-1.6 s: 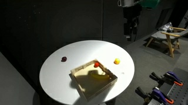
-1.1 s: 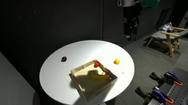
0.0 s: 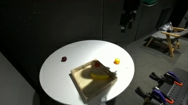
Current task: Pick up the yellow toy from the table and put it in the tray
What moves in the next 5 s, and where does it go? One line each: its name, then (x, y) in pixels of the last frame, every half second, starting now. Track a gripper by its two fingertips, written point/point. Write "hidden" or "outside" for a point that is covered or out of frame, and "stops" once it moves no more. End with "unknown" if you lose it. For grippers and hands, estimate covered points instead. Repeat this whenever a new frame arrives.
gripper: (130, 29)/(124, 33) (129, 30)/(122, 33) (130, 38)/(123, 41) (130, 43)/(124, 46) (129, 48)/(124, 51) (129, 49)/(124, 52) (129, 50)/(123, 53) (127, 53)/(122, 57) (124, 55)/(118, 59) (122, 56)/(116, 59) (122, 57)/(116, 60)

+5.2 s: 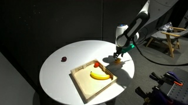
round yellow toy fruit: (118, 61) (119, 60) (119, 60) (120, 59) (119, 55) (116, 55) (112, 59) (109, 60) (107, 60) (104, 60) (102, 59)
gripper: (122, 57)/(116, 60) (123, 57)/(117, 61) (122, 59)/(118, 61) (122, 58)/(118, 61) (122, 54)/(117, 57) (118, 54)/(114, 57) (115, 58)/(111, 61) (111, 59)/(107, 63) (111, 59)/(107, 63) (110, 59)/(106, 62) (105, 58)/(101, 61)

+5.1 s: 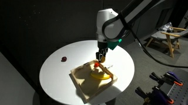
round yellow toy fruit: (102, 59) (100, 63) (97, 67) (94, 70) (94, 73) (97, 75) (99, 77) (98, 84) (92, 90) (91, 90) (90, 91)
gripper: (105, 58)/(101, 62) (102, 61)/(99, 66) (100, 65)/(96, 70) (96, 67)/(93, 73) (96, 70)/(93, 76) (98, 73)/(96, 79) (101, 74)/(98, 80) (103, 73)/(99, 81) (103, 70)/(99, 78) (107, 64)/(102, 71) (115, 59)/(109, 66)

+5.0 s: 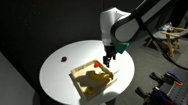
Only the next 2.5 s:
gripper: (115, 59)/(109, 66) (124, 55)/(118, 62) (130, 49)/(125, 55) (133, 42)/(128, 48) (134, 38)/(129, 44) (134, 38)/(129, 44)

